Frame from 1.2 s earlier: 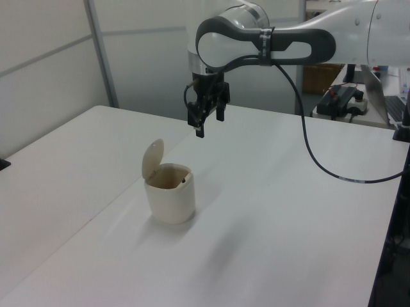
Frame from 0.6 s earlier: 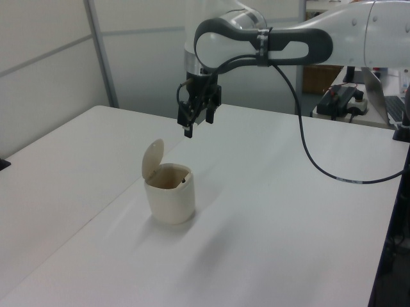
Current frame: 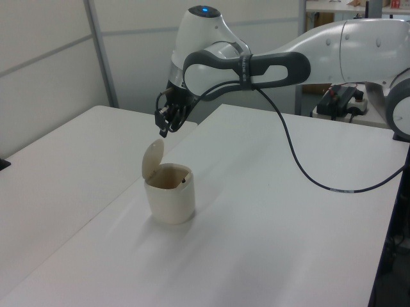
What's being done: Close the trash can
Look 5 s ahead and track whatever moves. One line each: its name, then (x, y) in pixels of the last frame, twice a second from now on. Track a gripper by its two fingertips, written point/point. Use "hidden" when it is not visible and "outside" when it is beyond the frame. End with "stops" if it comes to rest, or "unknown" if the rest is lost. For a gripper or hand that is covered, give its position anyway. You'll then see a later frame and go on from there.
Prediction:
cream trash can lid: (152, 159) (152, 159) (154, 159) (162, 167) (165, 173) (168, 176) stops
gripper: (174, 130)/(163, 136) (157, 132)/(157, 132) (152, 145)/(151, 145) (166, 159)/(166, 159) (174, 169)/(174, 169) (176, 177)/(176, 177) (176, 176)/(175, 176) (184, 159)/(183, 160) (207, 147)/(195, 158) (213, 139)/(196, 155) (213, 138)/(196, 154)

